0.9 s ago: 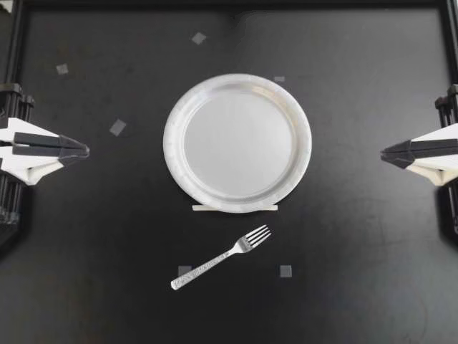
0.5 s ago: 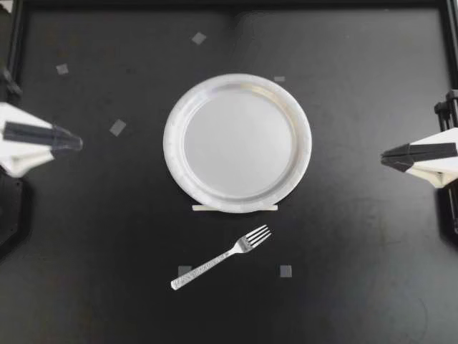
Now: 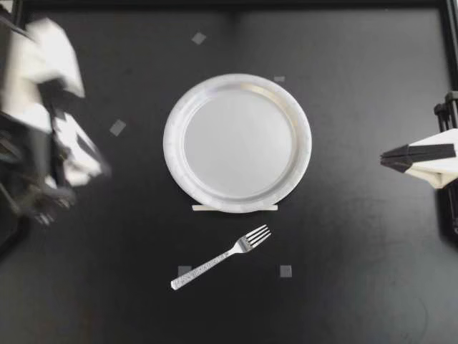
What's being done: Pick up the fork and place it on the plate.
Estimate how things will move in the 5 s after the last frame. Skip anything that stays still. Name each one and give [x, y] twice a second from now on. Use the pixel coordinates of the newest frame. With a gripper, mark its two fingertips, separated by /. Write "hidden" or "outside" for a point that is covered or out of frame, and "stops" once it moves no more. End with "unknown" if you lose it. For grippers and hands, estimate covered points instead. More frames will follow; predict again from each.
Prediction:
silver fork: [222, 257] [222, 257] [222, 257] [222, 257] [222, 257] [220, 254] [253, 240] [288, 196] [297, 141] [289, 125] [287, 128]
robot's left gripper: [101, 175]/[101, 175] [145, 217]/[155, 249] [184, 206]/[195, 239] [216, 231]/[229, 264] [217, 231]/[229, 262] [222, 242]/[225, 250] [239, 237]/[240, 243] [286, 206]/[286, 214] [282, 128]/[281, 137] [277, 122]/[277, 131] [275, 128]/[274, 137]
robot's right gripper: [391, 156]/[391, 156] [399, 157]/[399, 157] [396, 160]/[396, 160] [395, 163]/[395, 163] [397, 164]/[397, 164] [398, 164]/[398, 164] [398, 164]/[398, 164] [406, 169]/[404, 142] [383, 182]/[376, 125] [296, 188]/[293, 135] [276, 181]/[274, 143]

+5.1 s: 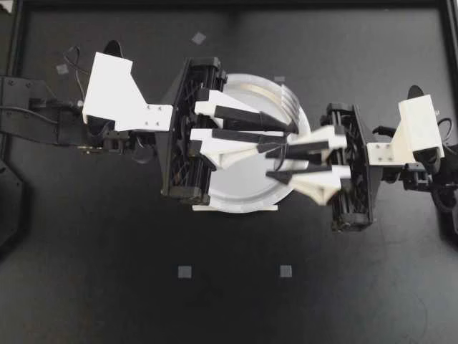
silver fork: [287, 129] [287, 126] [310, 119] [329, 147] [340, 163] [325, 169] [316, 174] [318, 178] [322, 183] stops
robot's left gripper: [276, 128]/[275, 137] [276, 120]/[274, 139] [250, 111]/[243, 170] [209, 133]/[205, 183] [206, 139]/[202, 188] [203, 142]/[198, 191] [200, 145]/[196, 193] [200, 146]/[195, 194] [199, 146]/[194, 194] [200, 138]/[194, 189] [196, 138]/[188, 191]
robot's right gripper: [275, 174]/[274, 149] [275, 167]/[275, 157] [308, 151]/[308, 139] [373, 188]/[375, 179] [383, 196]/[386, 190] [372, 202]/[376, 196] [359, 206]/[363, 200] [351, 214]/[364, 193] [329, 206]/[342, 183] [315, 156]/[316, 122] [322, 170]/[319, 130]

